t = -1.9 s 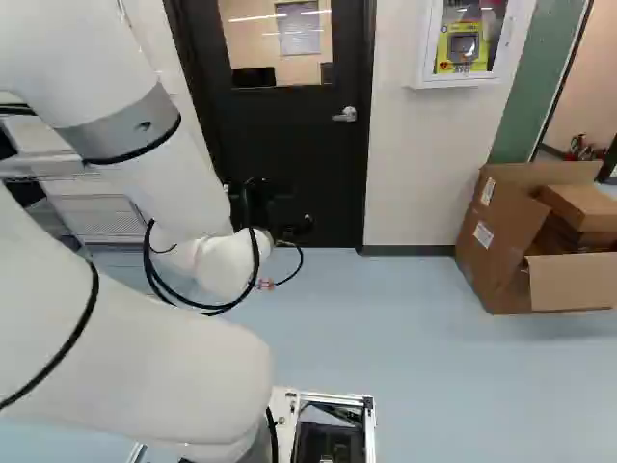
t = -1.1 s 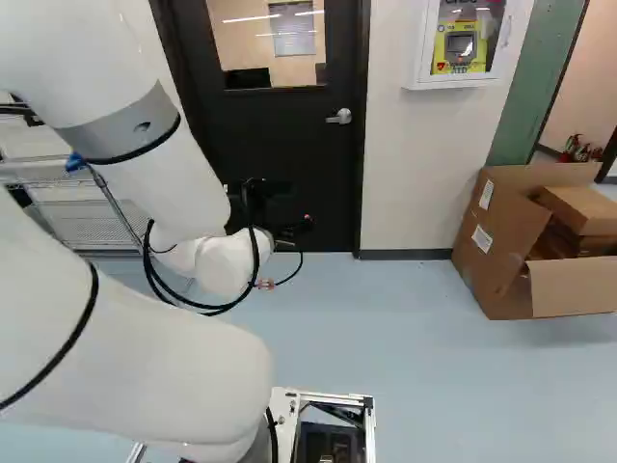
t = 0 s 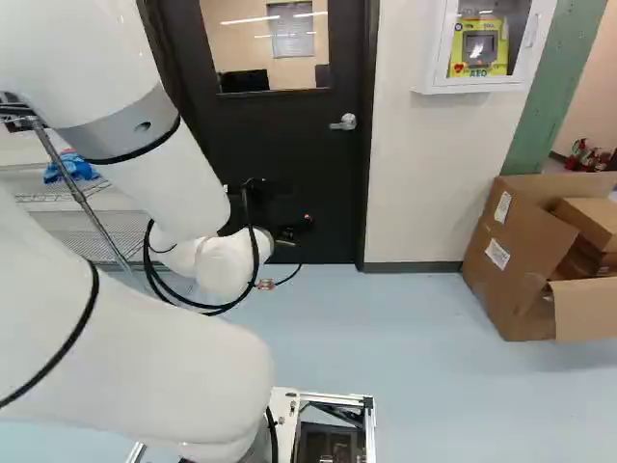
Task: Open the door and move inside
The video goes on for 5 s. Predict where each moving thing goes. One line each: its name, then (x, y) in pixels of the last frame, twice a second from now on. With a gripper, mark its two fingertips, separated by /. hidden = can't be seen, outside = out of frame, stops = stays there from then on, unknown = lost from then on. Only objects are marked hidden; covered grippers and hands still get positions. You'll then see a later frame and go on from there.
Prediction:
black door with window and lever handle: (276, 124) (274, 127) (271, 130) (269, 133) (266, 136) (263, 138) (260, 141) (257, 143) (255, 145) stops
black robot gripper: (267, 217)/(309, 219) (267, 217)/(309, 219) (267, 217)/(309, 219) (267, 217)/(309, 219) (267, 217)/(309, 219) (267, 217)/(309, 219) (267, 217)/(309, 219) (267, 217)/(309, 219) (267, 217)/(309, 219) (269, 213)/(311, 215) (274, 203)/(316, 205)

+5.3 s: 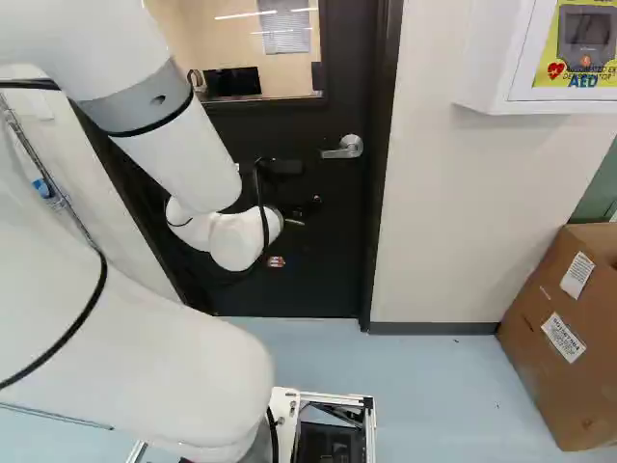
black robot gripper: (277, 197)/(318, 200) (282, 181)/(322, 185) (284, 167)/(324, 170) (287, 152)/(325, 155) (291, 140)/(329, 142) (296, 135)/(333, 138) (298, 141)/(334, 144) (300, 150)/(335, 154) (302, 159)/(336, 163) (304, 165)/(337, 170) (306, 171)/(338, 176)

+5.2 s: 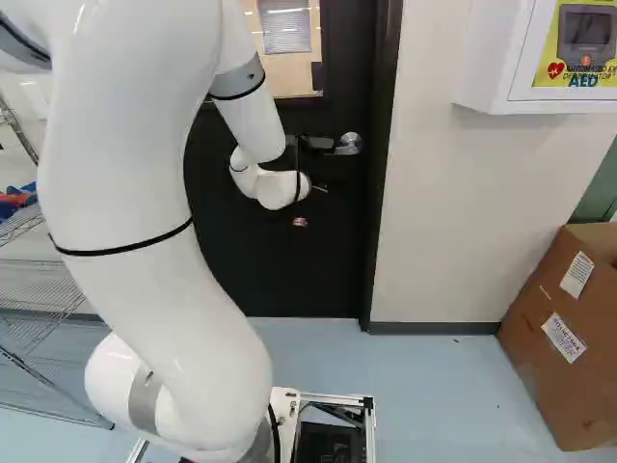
black door with window and lever handle: (254, 146) (253, 145) (253, 144) (252, 143) (250, 141) (248, 140) (246, 139) (244, 138) (240, 136) (236, 135) (234, 134)
black robot gripper: (307, 173)/(338, 178) (305, 169)/(336, 177) (304, 166)/(334, 175) (301, 162)/(330, 173) (295, 159)/(323, 169) (287, 159)/(314, 166) (278, 160)/(305, 164) (270, 160)/(297, 163) (268, 160)/(294, 162) (272, 160)/(299, 161) (276, 161)/(305, 163)

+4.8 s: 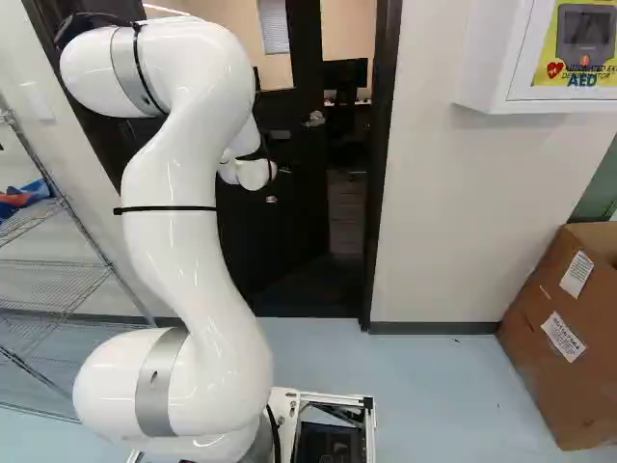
black robot gripper: (275, 160)/(303, 162) (278, 162)/(308, 164) (280, 166)/(311, 167) (282, 169)/(314, 171) (284, 175)/(317, 177) (281, 183)/(316, 184) (275, 187)/(312, 189) stops

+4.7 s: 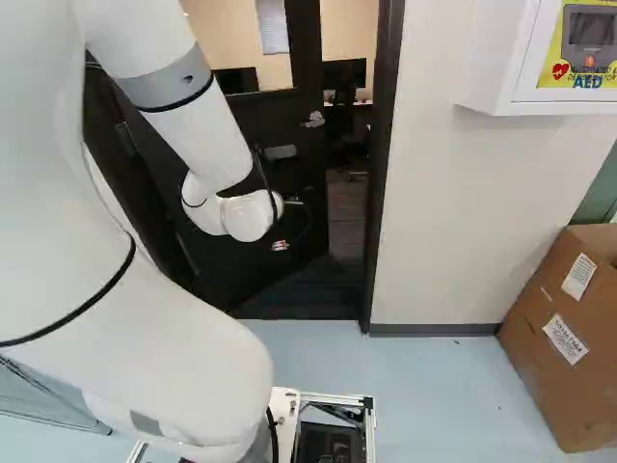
black door with window and lever handle: (232, 135) (232, 137) (265, 138) (277, 140) (277, 142) (277, 145) (277, 148) (264, 150) (252, 153) (242, 156) (237, 160)

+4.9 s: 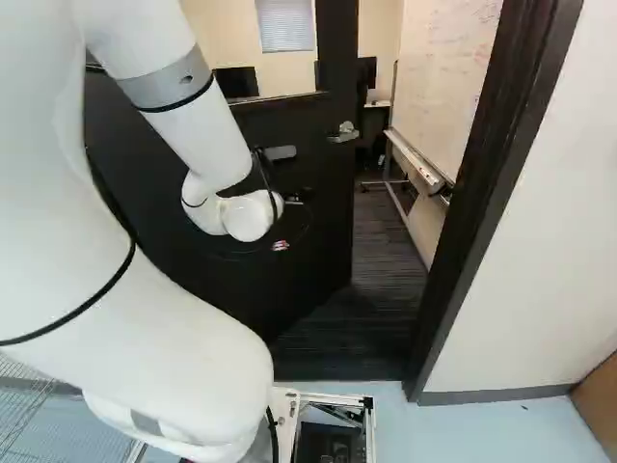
black door with window and lever handle: (237, 159) (237, 162) (236, 164) (235, 164) (230, 162) (221, 159) (210, 155) (199, 152) (187, 150) (176, 149) (167, 148)
black robot gripper: (273, 188)/(310, 190) (273, 188)/(310, 190) (272, 188)/(310, 190) (269, 186)/(306, 188) (262, 182)/(298, 185) (253, 178)/(288, 180) (243, 175)/(276, 177) (233, 172)/(265, 174) (222, 171)/(253, 171) (216, 171)/(247, 171) (214, 170)/(245, 170)

